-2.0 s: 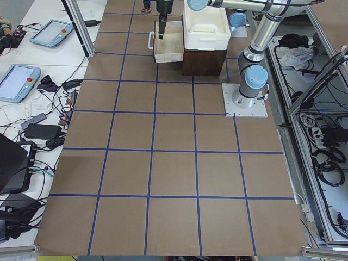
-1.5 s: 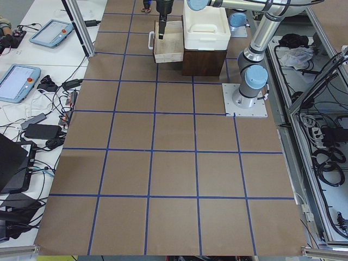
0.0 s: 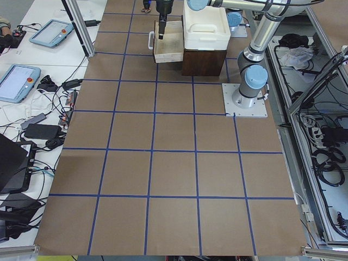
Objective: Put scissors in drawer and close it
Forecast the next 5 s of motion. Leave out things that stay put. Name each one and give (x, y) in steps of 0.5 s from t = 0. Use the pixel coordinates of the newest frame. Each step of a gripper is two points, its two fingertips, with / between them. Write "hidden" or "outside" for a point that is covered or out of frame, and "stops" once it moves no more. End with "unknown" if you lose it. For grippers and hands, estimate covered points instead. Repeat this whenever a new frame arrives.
robot's right gripper: outside outside outside outside (154, 1)/outside (153, 4)/(143, 2) (152, 5)/(143, 3) (153, 7)/(144, 5) (151, 7)/(147, 6) (150, 5)/(147, 4) outside

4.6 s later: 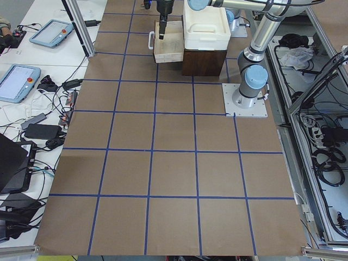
orange-handled scissors: (146, 4) hidden hidden hidden (158, 25) (162, 33) (165, 42) (165, 46) stops
robot's right gripper: (150, 3)/(146, 2) outside outside (156, 7)/(152, 7) (162, 23)/(158, 23) (167, 36)/(162, 36) (169, 38)/(164, 38) (170, 32)/(158, 31) (161, 16)/(152, 9) (157, 4)/outside (157, 1)/outside

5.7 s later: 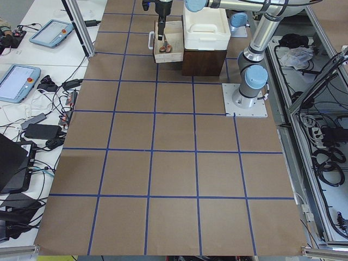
robot's left gripper: (160, 41)/(161, 30) (159, 43)/(160, 32) (156, 57)/(158, 47) (152, 72)/(153, 62) (134, 66)/(136, 56) (137, 57)/(136, 48) (144, 52)/(141, 43) (145, 52)/(143, 43) (149, 54)/(148, 46) (150, 56)/(149, 48) (153, 54)/(153, 46)

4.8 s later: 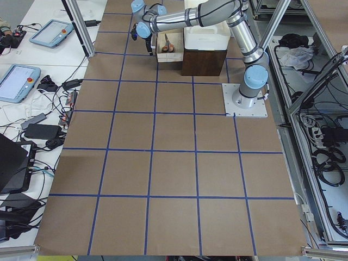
orange-handled scissors: (167, 46) (172, 44) (176, 44) (179, 44) hidden hidden hidden hidden hidden hidden hidden
wooden drawer with white handle: (170, 41) (174, 41) (179, 40) (184, 40) (190, 40) (195, 40) stops
robot's left gripper: (152, 55)/(151, 47) (154, 52)/(154, 44) (157, 48)/(157, 40) (166, 48)/(165, 40) (175, 52)/(174, 44) (178, 51)/(177, 43) (175, 51)/(174, 44) (159, 50)/(159, 42) (151, 44)/(152, 35) (149, 36)/(149, 28) (155, 35)/(156, 26)

